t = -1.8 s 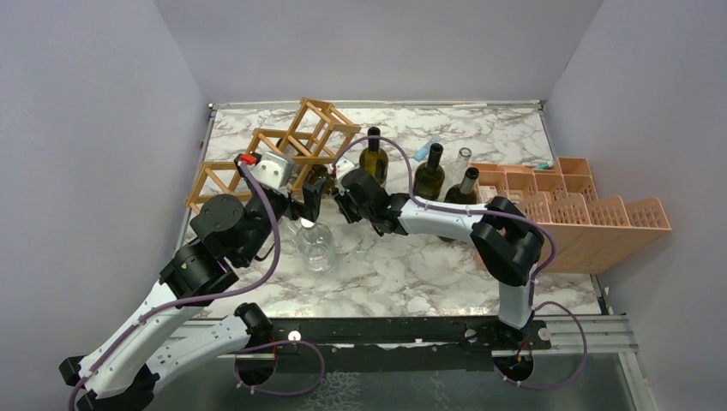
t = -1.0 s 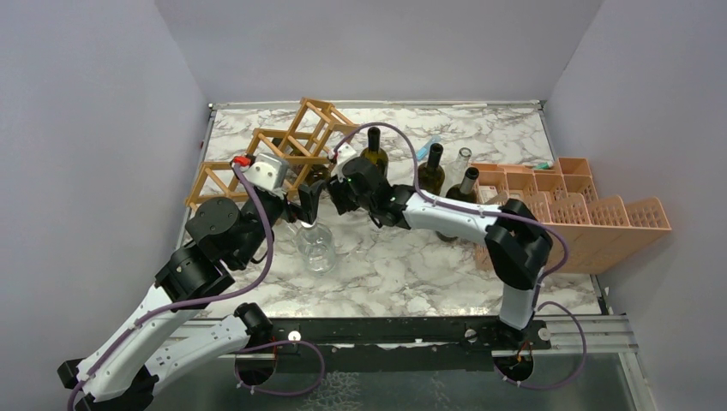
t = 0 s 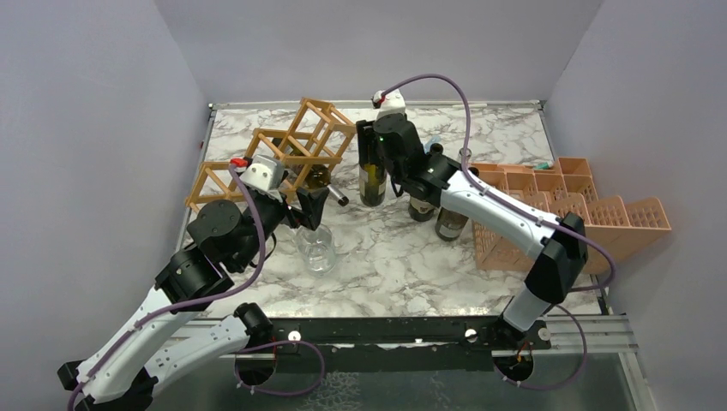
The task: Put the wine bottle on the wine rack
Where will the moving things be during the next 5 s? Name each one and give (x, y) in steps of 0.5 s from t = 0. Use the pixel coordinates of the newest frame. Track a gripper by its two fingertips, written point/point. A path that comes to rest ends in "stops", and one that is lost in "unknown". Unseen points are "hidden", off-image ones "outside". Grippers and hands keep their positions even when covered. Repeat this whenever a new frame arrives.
olive green wine bottle: (373, 169) (376, 173) (388, 186) (415, 199) (416, 211) (417, 220) (414, 218) (410, 206) (413, 194) (408, 194) (404, 191)
robot's left gripper: (290, 171)/(329, 188) (302, 174)/(339, 192) (329, 177)/(362, 197) (371, 188)/(395, 213) (404, 211)/(415, 242) (415, 223)/(418, 257) (411, 211)/(418, 244) (411, 178)/(413, 209) (419, 168)/(408, 193) (419, 171)/(404, 193) (416, 171)/(401, 192)
robot's right gripper: (361, 142)/(383, 138) (365, 142)/(375, 139) (379, 157)/(388, 152) (415, 168)/(424, 162) (414, 192)/(422, 185) (414, 200)/(419, 191) (419, 207)/(431, 184) (463, 204)/(482, 178) (449, 217)/(472, 199) (433, 239)/(453, 224) (419, 241)/(429, 234)

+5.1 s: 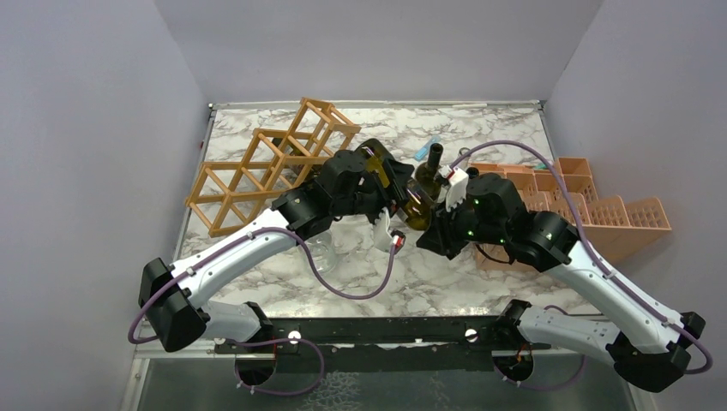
olive green wine bottle: (403, 191) (412, 173) (402, 171) (380, 181) (368, 181) (360, 172) (350, 164) (339, 154) (326, 140) (322, 135) (323, 135)
robot's left gripper: (414, 170)/(398, 191) (411, 153)/(398, 183) (360, 114)/(385, 150) (302, 132)/(345, 149) (255, 162)/(300, 171) (260, 164)/(304, 173) (267, 164)/(311, 174) (272, 165)/(315, 176) stops
robot's right gripper: (419, 240)/(426, 236) (424, 226)/(432, 222) (419, 213)/(428, 209) (398, 226)/(406, 221) (389, 219)/(397, 214) (381, 210)/(388, 205) (375, 204)/(383, 199) (370, 194)/(377, 188) (359, 176)/(365, 170) (344, 162)/(355, 149) (340, 162)/(353, 148)

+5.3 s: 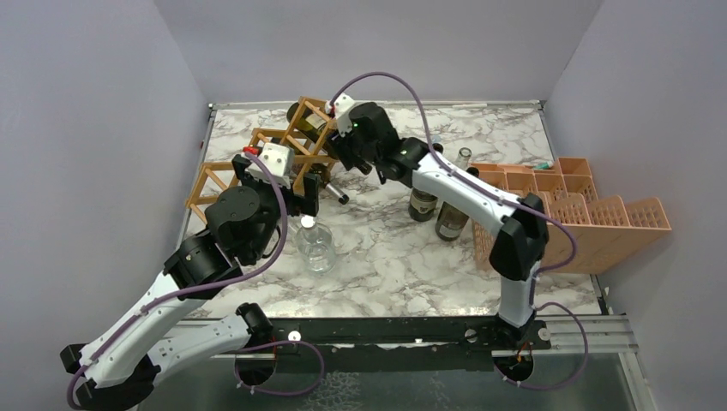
wide clear glass bottle: (315, 244) (315, 244) (315, 244) (315, 244) (325, 246) (346, 248) (359, 248) (361, 251) (360, 251) (357, 250) (355, 249)
robot's left gripper: (274, 164)/(317, 176) (258, 163)/(302, 174) (250, 166)/(294, 177) (250, 168)/(293, 179) (264, 173)/(306, 184) (305, 196)/(341, 205) (319, 210)/(354, 217) (326, 222)/(356, 224) (335, 231)/(361, 233) stops
robot's right gripper: (339, 153)/(355, 140) (339, 210)/(350, 193) (311, 236)/(322, 218) (300, 229)/(306, 219) (324, 233)/(331, 223) (368, 254)/(376, 245) (395, 283)/(403, 276) (396, 290)/(404, 284) (394, 294)/(404, 287) (385, 292)/(395, 282) (384, 287)/(393, 279)

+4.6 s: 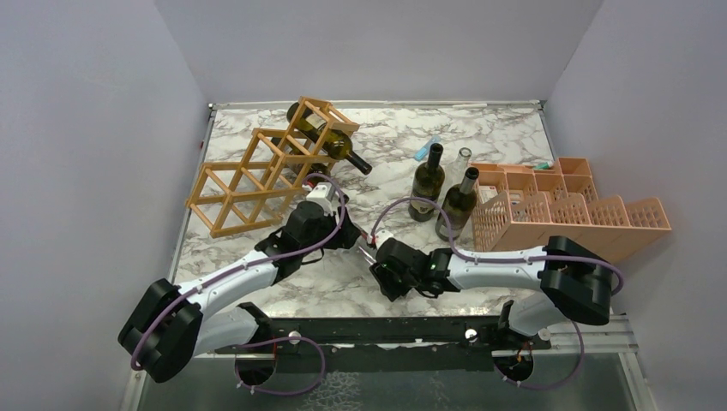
wide clear glass bottle: (356, 250) (354, 249) (355, 249) (357, 248) (366, 246) (358, 235) (349, 243) (353, 247) (356, 254) (351, 249) (352, 241)
robot's left gripper: (341, 230)/(359, 232) (340, 229)/(354, 231) (340, 229)/(352, 230) (339, 232)/(352, 233) (333, 206)/(359, 209) (311, 179)/(341, 179) (298, 186)/(328, 185) (309, 220)/(339, 219) (324, 236)/(352, 237) (329, 235)/(351, 236) (330, 231)/(347, 232)
robot's right gripper: (383, 290)/(394, 281) (384, 286)/(392, 279) (384, 286)/(391, 278) (386, 285)/(392, 278) (386, 276)/(393, 268) (380, 263)/(387, 256) (370, 257)/(377, 250) (373, 262)/(380, 255) (378, 287)/(385, 280) stops

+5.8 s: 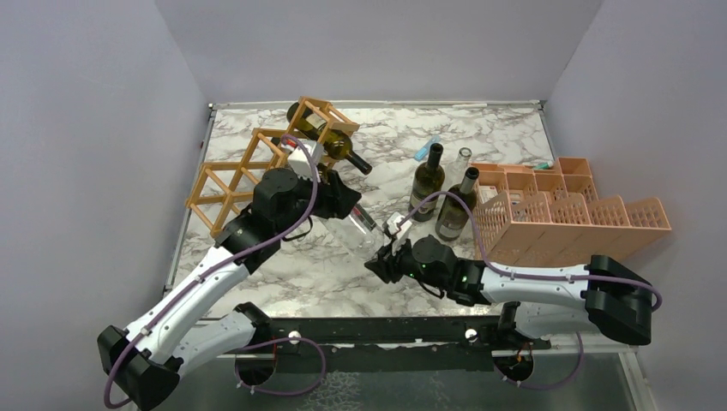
wide clear glass bottle: (353, 229) (322, 190) (282, 165) (251, 162) (244, 160) stops
robot's left gripper: (339, 188)/(359, 193) (302, 124)/(332, 126) (224, 112)/(258, 112) (215, 127)/(251, 126) (212, 136)/(248, 134) (207, 138)/(244, 135) (206, 138)/(242, 135) (210, 140)/(246, 137) (211, 141)/(247, 138) (258, 157)/(294, 165) (321, 176)/(349, 195)
robot's right gripper: (365, 261)/(372, 253) (326, 226)/(333, 218) (272, 201)/(280, 194) (264, 207)/(272, 200) (264, 205)/(272, 198) (264, 202)/(273, 195) (256, 190)/(269, 181) (254, 191)/(271, 180) (258, 189)/(278, 177) (357, 171)/(381, 163) (428, 146)/(461, 147)

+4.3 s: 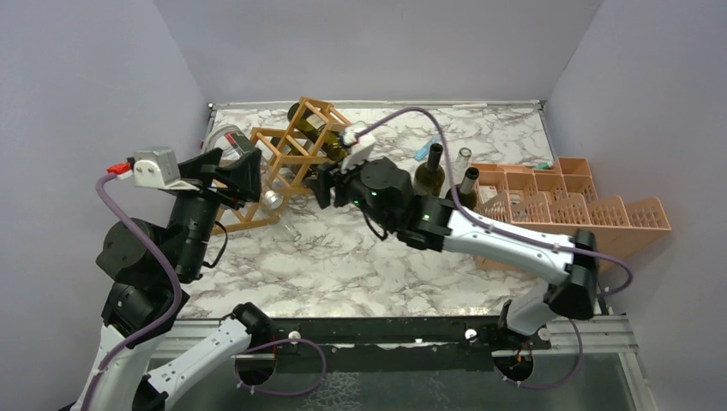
dark wine bottle with white label: (426, 186) (426, 186) (426, 186) (426, 186) (421, 198) (414, 215) (408, 231) (407, 233) (418, 222) (418, 206) (413, 197)
robot's left gripper: (223, 146)/(260, 148) (310, 175)/(340, 192) (327, 179)/(355, 198) (331, 187)/(358, 204) (351, 193)/(375, 213) (378, 225)/(397, 250) (390, 224)/(408, 250) (400, 228)/(413, 251) (406, 206)/(414, 234) (420, 183)/(417, 205) (422, 178)/(414, 197)
robot's right gripper: (309, 179)/(331, 167) (419, 156)/(450, 155) (427, 141)/(457, 141) (425, 148)/(436, 147) (419, 162)/(429, 159) (414, 178)/(423, 174) (409, 193)/(417, 189) (409, 200)/(416, 195) (424, 212)/(442, 197) (442, 227)/(461, 215) (439, 243)/(455, 235)

